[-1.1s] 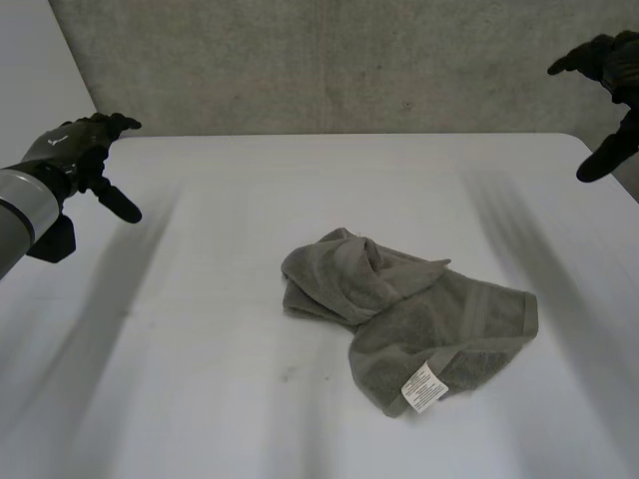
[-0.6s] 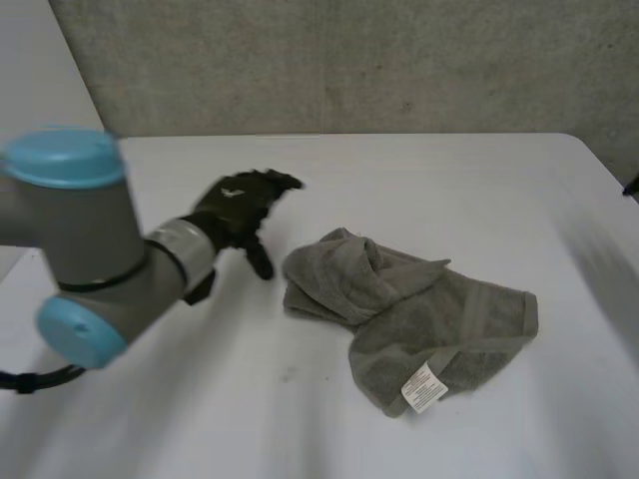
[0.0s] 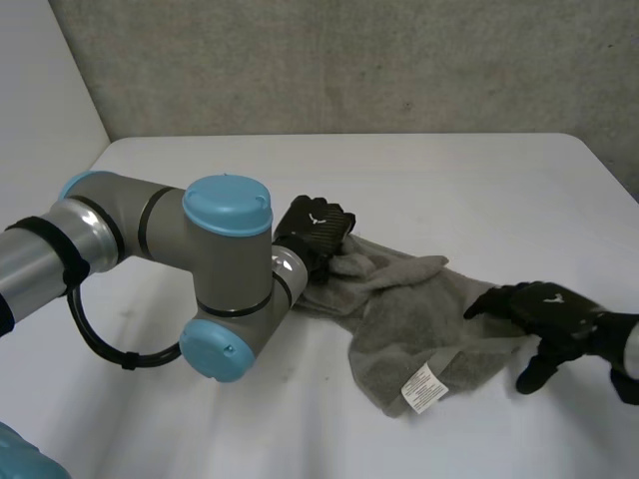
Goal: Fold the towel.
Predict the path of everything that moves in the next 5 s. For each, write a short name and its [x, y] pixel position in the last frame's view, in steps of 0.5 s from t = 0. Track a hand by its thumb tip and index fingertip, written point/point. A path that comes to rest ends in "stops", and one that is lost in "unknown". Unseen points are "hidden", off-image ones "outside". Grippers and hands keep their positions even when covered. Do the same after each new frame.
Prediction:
grey towel: [406, 315] [384, 231] [319, 296] [312, 302] [318, 246] [325, 190] [325, 203] [322, 261] [318, 273] [323, 278] [330, 283]
left robot hand: [324, 274]/[351, 226] [234, 184]/[243, 158] [174, 339]/[189, 303] [231, 249]/[254, 165] [220, 172]/[238, 114] [209, 96]/[222, 64] [191, 155]/[208, 113] [169, 303]/[195, 229] [185, 355]/[211, 269] [182, 346]/[205, 280] [172, 327]/[192, 288]
right robot hand: [522, 387]/[466, 315] [547, 220]/[534, 200] [478, 268]/[451, 219] [457, 308]/[418, 242] [459, 216]/[433, 165] [461, 125]/[448, 88] [468, 166]/[454, 137] [477, 297]/[453, 272] [477, 330]/[449, 306] [490, 339]/[462, 313] [508, 347]/[479, 320]

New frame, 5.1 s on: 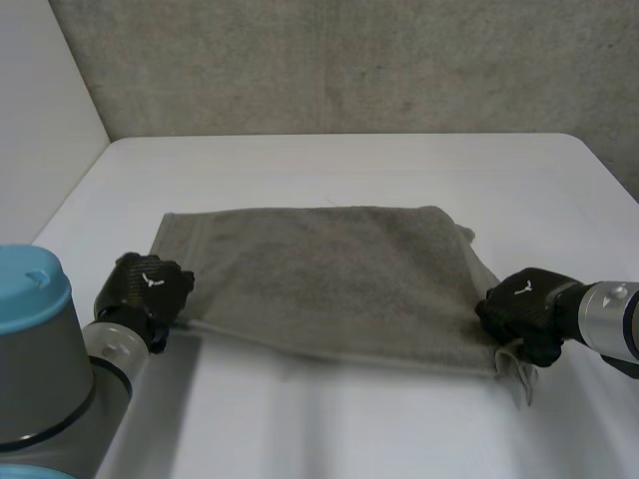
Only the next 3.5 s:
grey towel: [332, 284] [333, 206] [324, 191] [332, 244] [334, 251] [330, 249] [322, 243] [315, 232]
left robot hand: [170, 323]/[190, 289] [184, 176]/[196, 152] [198, 222]/[211, 198] [166, 256]/[181, 229] [151, 211]/[164, 184] [145, 197]/[158, 174] [147, 211]/[159, 187] [140, 214]/[154, 191]
right robot hand: [511, 348]/[482, 321] [497, 163]/[484, 139] [455, 249]/[437, 229] [497, 313]/[469, 277] [470, 339]/[445, 280] [451, 347]/[432, 298] [473, 300]/[465, 277] [493, 267]/[494, 241]

